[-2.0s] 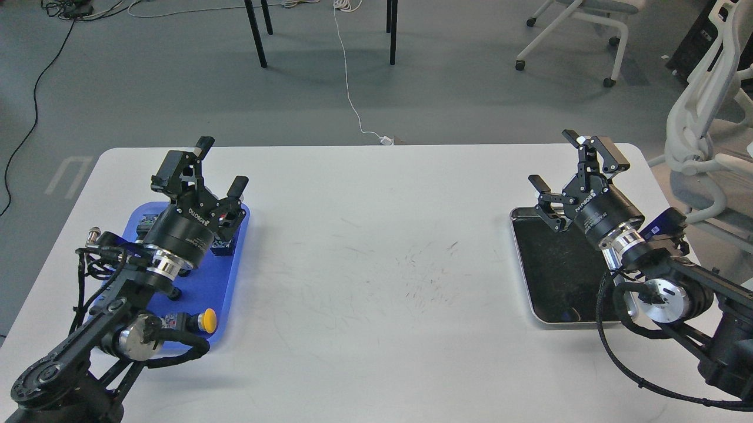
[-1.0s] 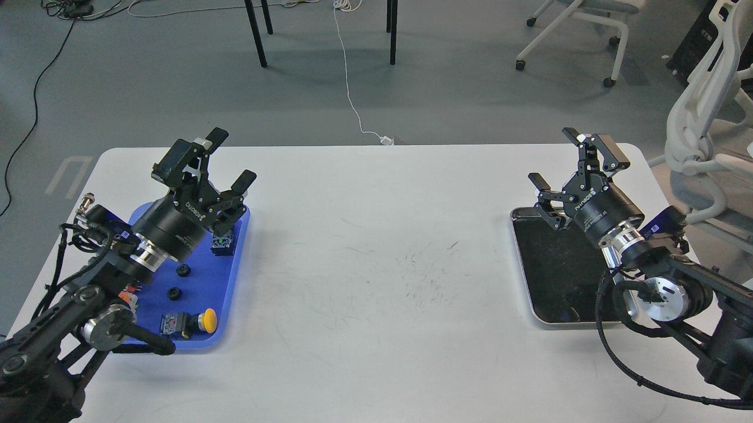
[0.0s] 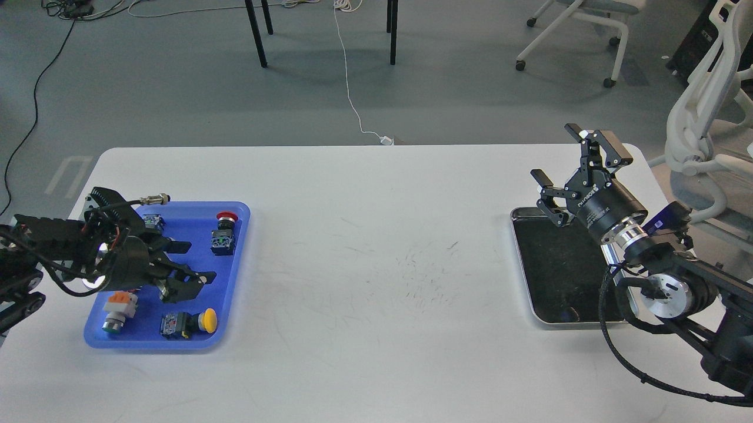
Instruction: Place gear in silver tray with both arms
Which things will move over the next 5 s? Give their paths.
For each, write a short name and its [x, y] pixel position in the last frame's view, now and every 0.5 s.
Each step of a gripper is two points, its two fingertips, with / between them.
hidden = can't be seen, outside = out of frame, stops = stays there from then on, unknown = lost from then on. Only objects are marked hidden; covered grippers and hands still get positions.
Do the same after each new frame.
small black gear: hidden [182, 270] [182, 270] [188, 250] [268, 234] [387, 259] [410, 276] [400, 264] hidden [405, 262] [405, 262]
robot's left gripper: [214, 277]/[192, 253] [199, 273]/[177, 255] [191, 276]/[181, 267] [193, 261]/[189, 257] [286, 195]/[283, 189] [406, 256]/[403, 250] [422, 273]/[419, 267] [409, 270]/[402, 255] [432, 276]/[417, 239] [365, 121]/[354, 148] [212, 105]/[246, 144]
robot's right gripper: [568, 126]/[536, 168] [569, 126]/[536, 168] [570, 126]/[537, 167] [571, 124]/[538, 166] [576, 43]/[538, 93] outside/[512, 32] outside/[522, 50] [551, 0]/[523, 57] [560, 2]/[532, 58] [583, 76]/[554, 123] [480, 164]/[504, 176]

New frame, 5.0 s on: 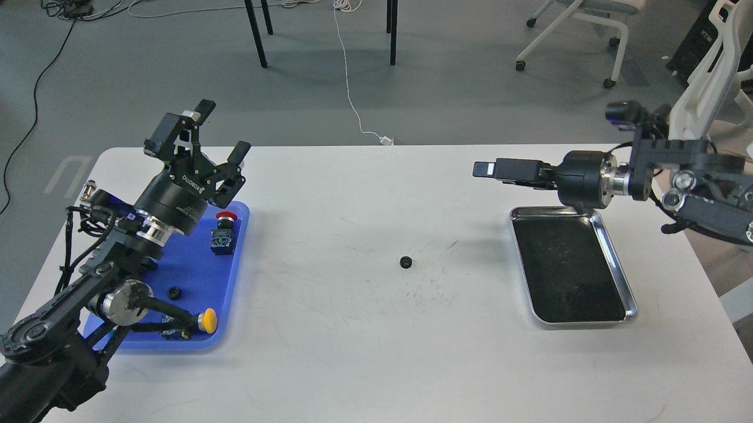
small black gear: [405, 262] [405, 262] [405, 262] [405, 262] [406, 258] [409, 246] [487, 216] [571, 247] [568, 255] [558, 249] [555, 248]
robot's right gripper: [483, 160]/[505, 175] [431, 248]/[455, 221] [406, 271]/[420, 245] [402, 269]/[414, 246] [404, 266]/[412, 254] [405, 264]/[410, 257] [481, 219]/[486, 212] [573, 252]/[580, 244] [565, 260]/[572, 252] [551, 251]/[559, 242] [532, 235]/[561, 211]

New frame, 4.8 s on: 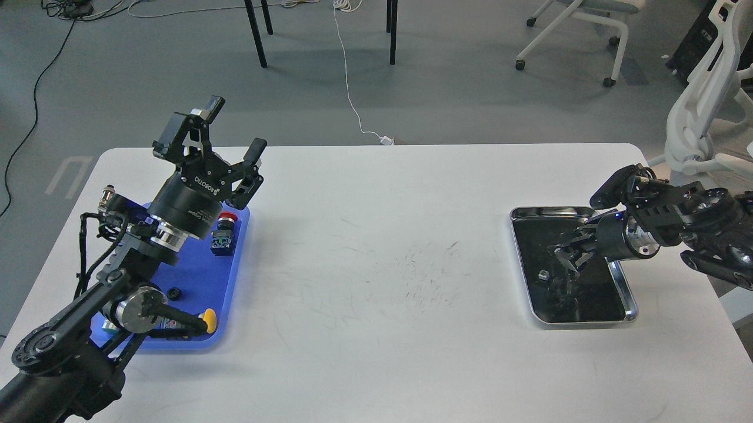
small black gear: [174, 294] [174, 294] [174, 294] hidden hidden [174, 294] [172, 294] [198, 267] [309, 255] [407, 277] [418, 292]
robot's left gripper: [219, 102]/[260, 140] [227, 107]/[256, 146] [211, 259]/[181, 237] [195, 295]/[179, 276] [188, 293]/[174, 278] [182, 295]/[167, 280] [179, 296]/[173, 291] [191, 276]/[186, 271] [329, 232]/[326, 225] [443, 285]/[441, 277] [429, 287]/[427, 279]
robot's right gripper: [548, 258]/[573, 232] [497, 154]/[521, 168] [529, 130]/[523, 168] [520, 133]/[513, 171] [521, 132]/[514, 170] [522, 132]/[516, 170] [524, 132]/[517, 170] [525, 130]/[518, 168] [525, 58]/[509, 104] outside/[486, 50] [516, 2]/[490, 55]

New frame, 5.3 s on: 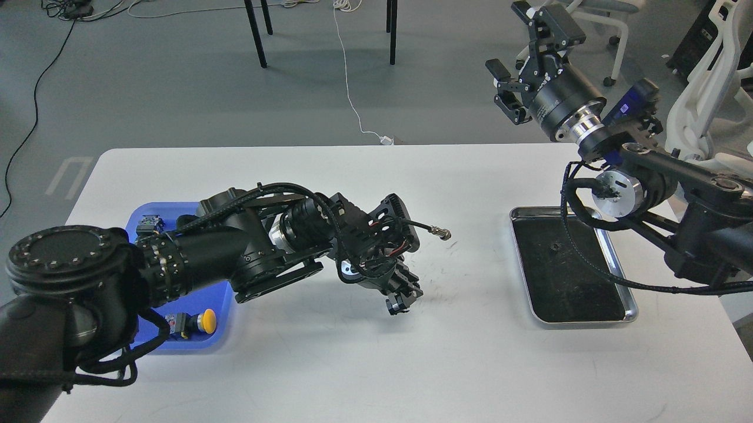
small black gear: [408, 295] [408, 295] [409, 293] [409, 293] [409, 293] [409, 293] [409, 293] [409, 292] [417, 274] [474, 266] [544, 278]
robot's left gripper: [418, 296]/[414, 284] [433, 308]/[417, 268] [374, 145]/[354, 160] [239, 113]/[266, 151] [243, 110]/[272, 150] [242, 114]/[271, 153] [240, 114]/[270, 153] [239, 115]/[269, 154] [238, 116]/[268, 155] [242, 116]/[273, 155] [245, 116]/[276, 155]
robot's right gripper: [516, 5]/[490, 58] [526, 6]/[500, 59] [533, 108]/[527, 149] [454, 239]/[481, 230] [428, 286]/[445, 249] [408, 311]/[418, 281] [402, 309]/[410, 283] [408, 302]/[412, 290] [409, 289]/[412, 281] [518, 232]/[523, 225] [578, 280]/[584, 274]

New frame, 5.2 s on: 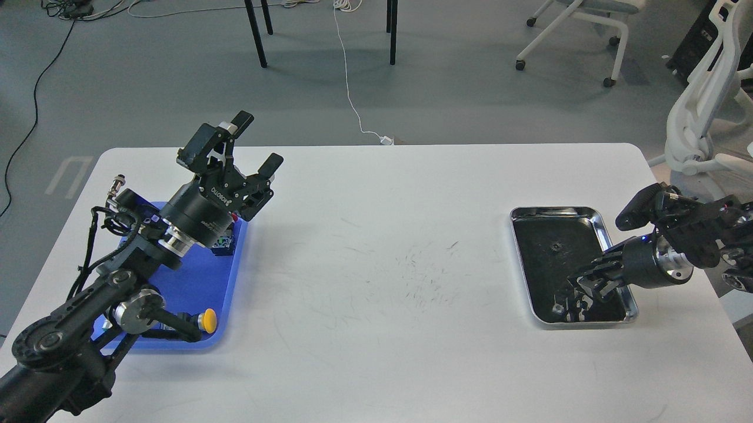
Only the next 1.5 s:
robot's right gripper: [573, 283]/[579, 276] [555, 287]/[580, 259] [513, 162]/[536, 180] [538, 111]/[516, 156]

